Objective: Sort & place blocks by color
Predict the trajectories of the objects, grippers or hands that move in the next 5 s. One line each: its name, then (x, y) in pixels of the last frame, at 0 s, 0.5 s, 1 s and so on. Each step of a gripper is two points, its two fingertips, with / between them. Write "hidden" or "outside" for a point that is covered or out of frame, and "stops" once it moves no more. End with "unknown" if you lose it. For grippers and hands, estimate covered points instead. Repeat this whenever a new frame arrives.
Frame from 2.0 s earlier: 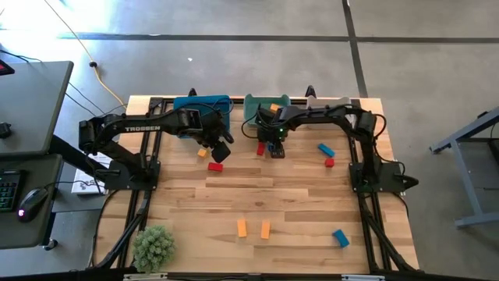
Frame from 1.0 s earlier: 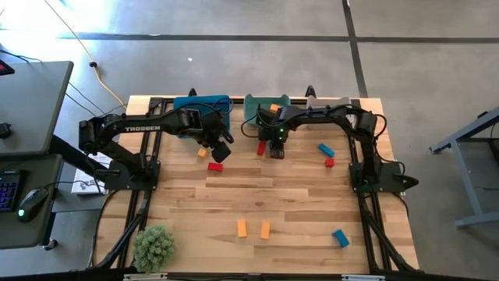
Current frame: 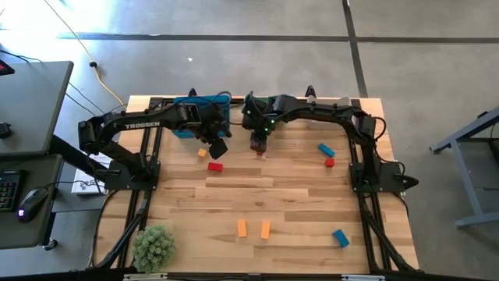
blue rectangular block: hidden hidden (225, 94) (223, 93) (219, 93) (218, 92) (217, 93) (214, 95) (208, 96) (203, 95) hidden
robot's left gripper: (219, 140)/(224, 147) (214, 126)/(219, 133) (217, 116)/(221, 121) (221, 105)/(221, 108) (224, 99)/(222, 102) (224, 99)/(223, 101) (224, 99)/(223, 101) (222, 101)/(222, 102) (208, 103)/(211, 104) (206, 105)/(210, 106) (211, 109)/(215, 110)
robot's right gripper: (253, 140)/(254, 135) (236, 123)/(237, 118) (225, 96)/(227, 92) (219, 93)/(221, 90) (216, 95)/(218, 92) (215, 93)/(217, 91) (215, 94)/(218, 91) (218, 91)/(222, 87) (223, 107)/(228, 103) (240, 129)/(247, 123) (249, 137)/(259, 132)

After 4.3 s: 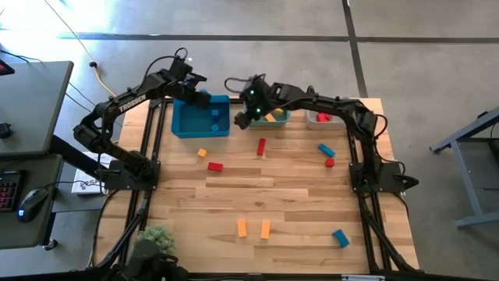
blue rectangular block: (203, 95) hidden hidden hidden hidden hidden hidden hidden hidden hidden (224, 117)
robot's left gripper: (203, 102)/(207, 103) (209, 107)/(213, 108) (212, 110)/(216, 111) (210, 109)/(216, 112) (209, 109)/(216, 112) (209, 109)/(217, 112) (209, 110)/(216, 113) stops
robot's right gripper: (234, 123)/(241, 118) (246, 131)/(256, 126) (249, 144)/(260, 139) (252, 150)/(263, 145) (255, 149)/(266, 147) (255, 148)/(266, 147) (259, 152)/(262, 151) (267, 149)/(271, 147) (282, 127)/(285, 125) (310, 99)/(314, 97) (324, 108)/(327, 106)

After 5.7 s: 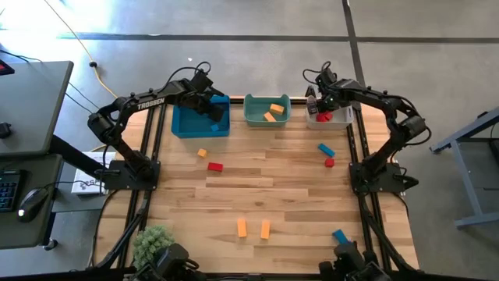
robot's left gripper: (211, 112)/(218, 115) (211, 112)/(218, 116) (213, 114)/(220, 117) (217, 121)/(223, 126) (220, 126)/(224, 133) (222, 134)/(225, 142) (223, 140)/(226, 148) (224, 148)/(228, 155) (224, 163)/(229, 169) (223, 171)/(228, 177) (223, 172)/(228, 179)
robot's right gripper: (321, 109)/(324, 108) (320, 109)/(325, 109) (318, 106)/(326, 105) (314, 116)/(322, 114) (312, 147)/(320, 144) (313, 178)/(321, 172) (328, 209)/(338, 200) (338, 229)/(348, 221) (346, 238)/(356, 230) (340, 244)/(350, 236) (338, 247)/(345, 242)

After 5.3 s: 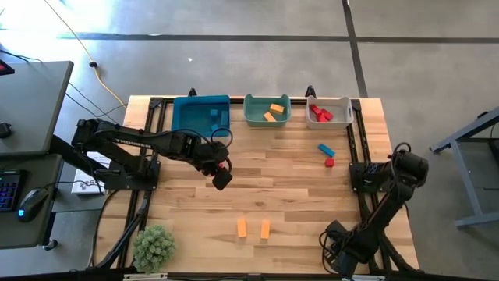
blue notched block: hidden (311, 222) (294, 209) (269, 184) (254, 166) (250, 158) (249, 151) (250, 144) (251, 145) (248, 144) (240, 138)
robot's left gripper: (223, 172)/(228, 179) (231, 167)/(235, 174) (241, 161)/(243, 169) (242, 152)/(243, 162) (242, 156)/(238, 165) (246, 154)/(243, 163) (249, 149)/(247, 157) (253, 142)/(253, 148) (254, 142)/(254, 145) (253, 142)/(253, 146) (243, 132)/(244, 135)
robot's right gripper: (339, 249)/(343, 246) (319, 240)/(323, 237) (294, 219)/(297, 216) (265, 193)/(268, 190) (251, 175)/(252, 172) (249, 169)/(249, 165) (247, 160)/(248, 157) (248, 155)/(249, 151) (249, 155)/(250, 152) (249, 156)/(251, 150) (252, 144)/(256, 138)

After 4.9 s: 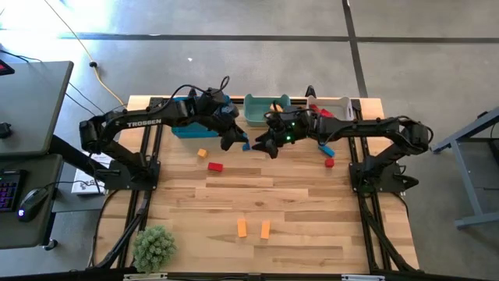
blue notched block: (245, 143) (224, 122) (203, 108) (203, 114) hidden (201, 117) hidden hidden hidden hidden hidden
robot's left gripper: (247, 136)/(247, 139) (222, 111)/(225, 114) (202, 101)/(206, 102) (202, 110)/(207, 111) (200, 111)/(206, 112) (202, 111)/(210, 112) (215, 127)/(219, 134) (221, 150)/(223, 159) (219, 159)/(219, 168) (213, 150)/(214, 160) (205, 145)/(209, 154)
robot's right gripper: (252, 147)/(255, 141) (255, 136)/(258, 128) (261, 127)/(264, 120) (263, 124)/(267, 117) (265, 126)/(269, 118) (265, 126)/(269, 119) (260, 140)/(263, 132) (256, 161)/(261, 156) (250, 184)/(255, 179) (239, 192)/(245, 185) (236, 212)/(246, 208)

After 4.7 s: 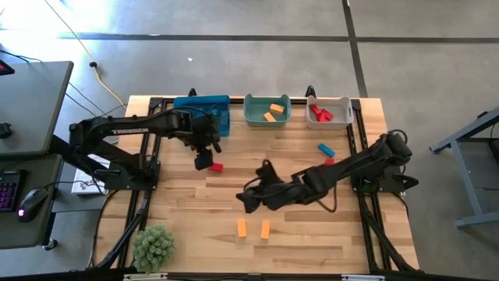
robot's left gripper: (211, 146)/(212, 156) (202, 146)/(206, 155) (201, 150)/(206, 158) (202, 151)/(206, 160) (201, 147)/(206, 156) (201, 144)/(206, 153) (201, 144)/(206, 154) (201, 142)/(205, 152) (201, 139)/(205, 149) (199, 138)/(205, 145) (198, 138)/(206, 143)
robot's right gripper: (237, 195)/(246, 190) (239, 223)/(250, 219) (258, 233)/(270, 230) (260, 233)/(272, 231) (264, 233)/(272, 231) (267, 233)/(272, 231) (257, 227)/(262, 225) (251, 196)/(256, 194) (250, 157)/(254, 154) (260, 124)/(263, 120) (267, 109)/(269, 105)

